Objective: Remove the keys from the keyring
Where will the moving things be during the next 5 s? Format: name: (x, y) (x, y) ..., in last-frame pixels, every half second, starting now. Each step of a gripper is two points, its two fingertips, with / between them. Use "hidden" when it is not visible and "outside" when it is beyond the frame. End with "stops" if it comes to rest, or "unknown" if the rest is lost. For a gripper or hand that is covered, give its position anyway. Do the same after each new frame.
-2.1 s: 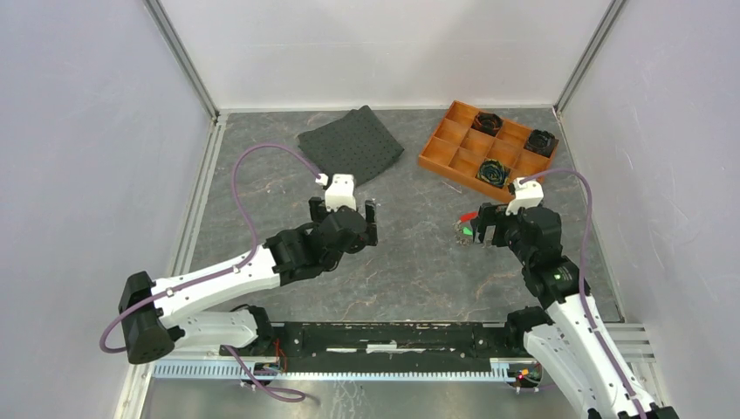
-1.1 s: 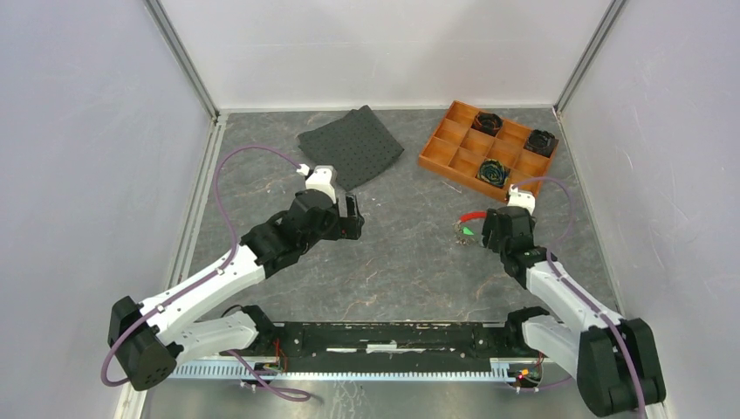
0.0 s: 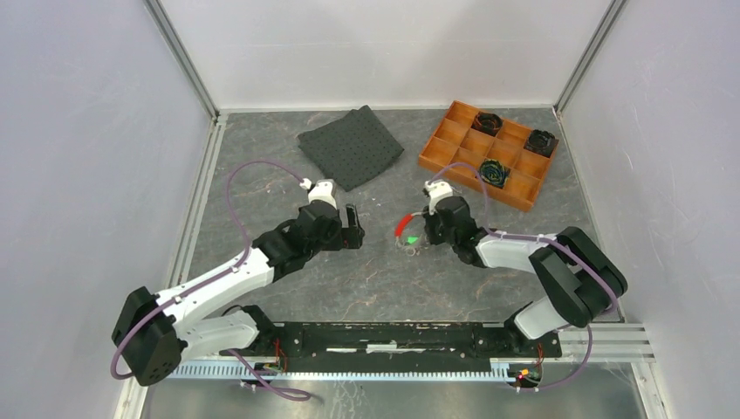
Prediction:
large metal keyring with red handle: (412, 230) (395, 239) (385, 246) (382, 248) (386, 250) (380, 252) (384, 256) (384, 256) (385, 257) (387, 249) (386, 230)
key with green tag: (412, 242) (394, 251) (381, 258) (380, 262) (383, 268) (387, 271) (373, 276) (379, 278) (387, 279) (389, 274) (385, 261)
robot's left gripper: (332, 232)/(362, 232) (336, 243)/(363, 241) (345, 238)/(368, 239) (350, 231)/(369, 237) (353, 221)/(367, 230) (367, 225)/(377, 243) (376, 228)/(378, 252) (383, 236)/(381, 266) (387, 254)/(383, 270) (385, 256)/(385, 256) (377, 228)/(377, 228)
robot's right gripper: (426, 227)/(428, 227) (399, 232)/(399, 232) (394, 234)/(394, 234) (387, 235)/(387, 235) (386, 236)/(386, 236) (381, 249)/(381, 249) (381, 257)/(381, 257) (378, 263)/(378, 263) (388, 244)/(388, 244) (405, 226)/(407, 223) (410, 239)/(436, 210)

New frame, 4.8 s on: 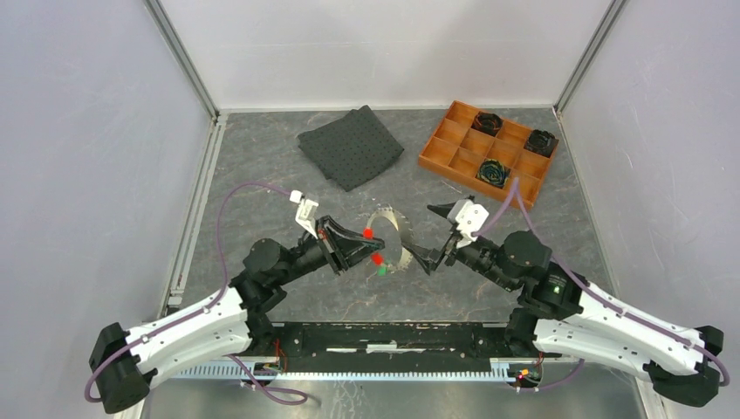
large metal keyring with red handle: (388, 240) (382, 215) (376, 208) (375, 199) (376, 195) (378, 193) (378, 193) (378, 194) (371, 189) stops
key with green tag: (383, 271) (389, 247) (380, 239) (384, 232) (387, 226) (388, 223) (391, 221) (392, 219) (382, 224) (383, 218) (383, 217)
robot's left gripper: (384, 242)/(384, 242) (377, 212)/(377, 212) (369, 208)/(369, 208) (368, 199)/(368, 199) (371, 196)/(371, 196) (372, 195)/(372, 195) (373, 195)/(373, 195) (371, 196)/(371, 196) (366, 193)/(366, 193) (365, 188)/(365, 188) (367, 186)/(367, 186)
robot's right gripper: (403, 240)/(427, 206) (411, 235)/(437, 209) (404, 249)/(428, 225) (398, 257)/(414, 235) (390, 249)/(402, 230) (383, 239)/(395, 223) (382, 226)/(389, 218) (389, 214)/(389, 214) (377, 232)/(384, 224) (384, 229)/(403, 210) (384, 221)/(410, 203)

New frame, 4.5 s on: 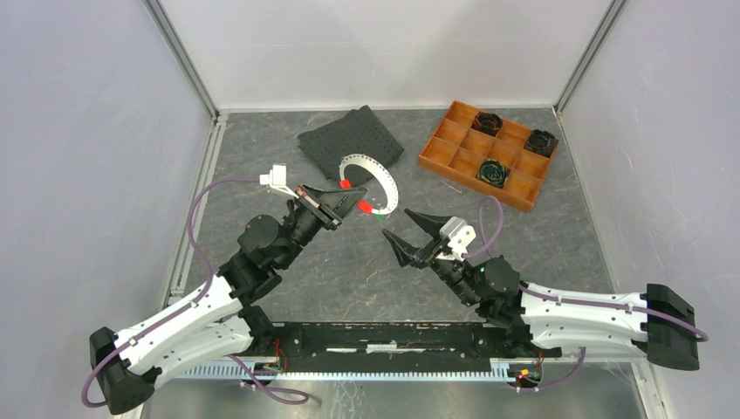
large metal keyring with red handle: (369, 184) (370, 184) (371, 183) (369, 183) (370, 186) (375, 196) (380, 205) (380, 206) (379, 203) stops
key with green tag: (383, 218) (383, 217) (383, 216) (385, 213) (389, 213) (390, 224) (392, 235) (389, 235) (385, 230) (389, 230) (397, 230)
robot's left gripper: (364, 188)/(364, 188) (367, 186)/(367, 186) (368, 188)/(368, 188) (364, 188)/(364, 188) (364, 191)/(364, 191) (372, 205)/(372, 205) (375, 211)/(375, 211) (376, 213)/(376, 213) (375, 210)/(375, 210) (375, 206)/(375, 206) (380, 206)/(380, 206)
robot's right gripper: (383, 229)/(403, 210) (384, 221)/(410, 202) (387, 217)/(416, 198) (406, 211)/(436, 195) (400, 228)/(422, 208) (392, 244)/(398, 230) (396, 241)/(402, 228) (392, 239)/(398, 227) (396, 232)/(396, 232) (396, 231)/(396, 231) (401, 228)/(401, 228)

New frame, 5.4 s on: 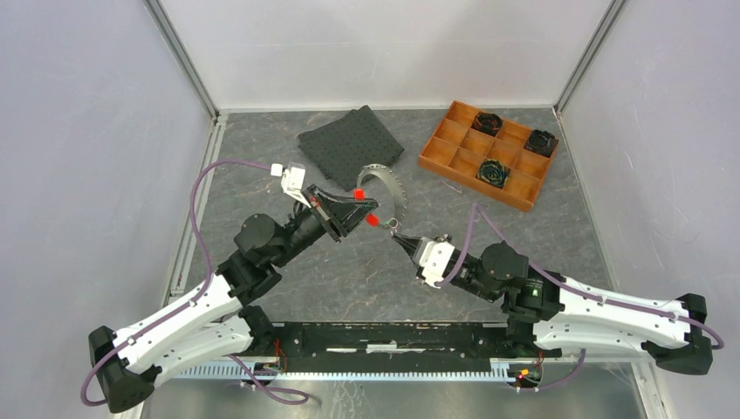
large metal keyring with red handle: (380, 196) (379, 204) (379, 205) (376, 212) (378, 215) (377, 216) (377, 215) (371, 208) stops
key with green tag: (395, 231) (390, 237) (393, 236) (394, 243) (388, 246) (384, 247) (384, 245) (383, 242) (384, 241) stops
robot's left gripper: (378, 202)/(378, 202) (374, 209)/(374, 209) (374, 210)/(374, 210) (371, 216)/(371, 216) (370, 219)/(370, 219) (371, 221)/(371, 221) (370, 220)/(370, 220) (364, 212)/(364, 212) stops
robot's right gripper: (392, 235)/(392, 235) (400, 231)/(400, 231) (404, 228)/(404, 228) (400, 244)/(400, 244) (393, 265)/(395, 256) (400, 250)/(403, 242) (403, 250)/(408, 239) (403, 258)/(414, 241) (394, 253)/(404, 233) (380, 249)/(387, 235) (382, 235)/(382, 235)

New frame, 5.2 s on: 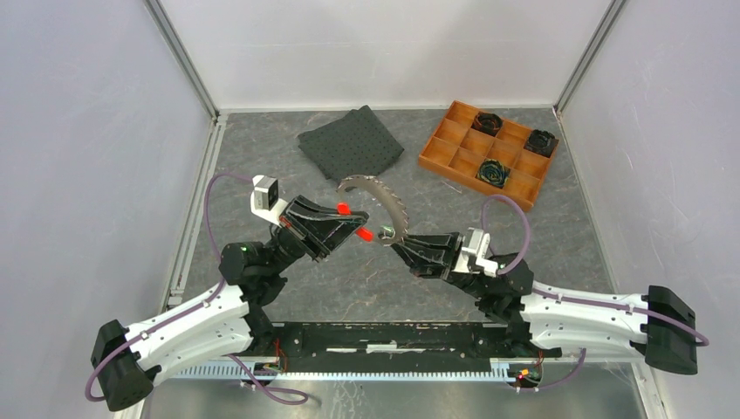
large metal keyring with red handle: (373, 209) (377, 223) (382, 228) (387, 215) (390, 206) (391, 205) (393, 205) stops
key with green tag: (387, 234) (384, 250) (398, 279) (393, 261) (395, 251) (397, 251) (397, 248) (405, 247) stops
robot's left gripper: (367, 217)/(367, 217) (371, 228)/(371, 228) (376, 228)/(376, 228) (376, 215)/(376, 215) (382, 211)/(382, 211) (381, 210)/(381, 210) (385, 209)/(385, 209) stops
robot's right gripper: (382, 232)/(382, 232) (375, 247)/(375, 246) (381, 252)/(388, 228) (395, 233)/(411, 204) (415, 234)/(433, 208) (410, 260)/(422, 232) (399, 264)/(409, 237) (401, 257)/(410, 235) (399, 258)/(406, 240) stops

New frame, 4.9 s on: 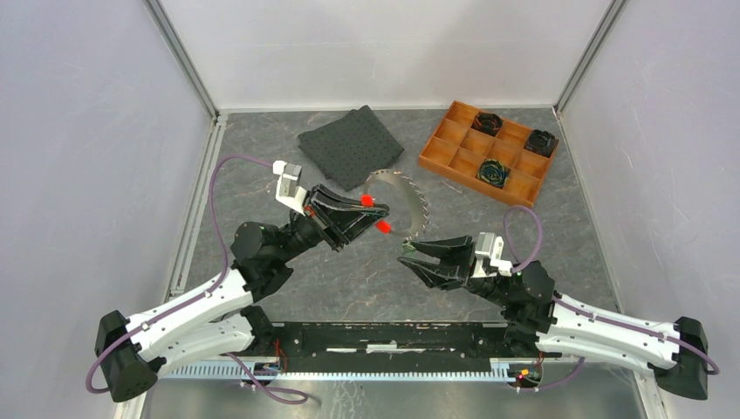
large metal keyring with red handle: (397, 204) (394, 204) (390, 205) (386, 208) (383, 210) (384, 213) (385, 214) (383, 212) (381, 209) (385, 211) (389, 216)
robot's right gripper: (398, 258)/(403, 244) (397, 254)/(400, 247) (398, 247)/(398, 247) (397, 243)/(397, 243) (400, 244)/(400, 244) stops

